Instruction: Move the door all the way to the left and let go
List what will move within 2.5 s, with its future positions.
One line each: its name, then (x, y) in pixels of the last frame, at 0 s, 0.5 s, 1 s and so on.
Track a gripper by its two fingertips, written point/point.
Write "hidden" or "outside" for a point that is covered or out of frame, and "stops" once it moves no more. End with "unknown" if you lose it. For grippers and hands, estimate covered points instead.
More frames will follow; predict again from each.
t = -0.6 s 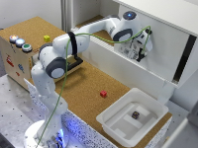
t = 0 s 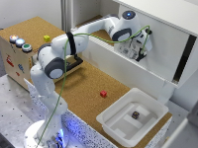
gripper: (144, 49)/(134, 44) (144, 49)/(133, 44) (145, 49)/(134, 44) (146, 50)/(136, 45) (146, 49)/(137, 44) (143, 47)/(140, 46)

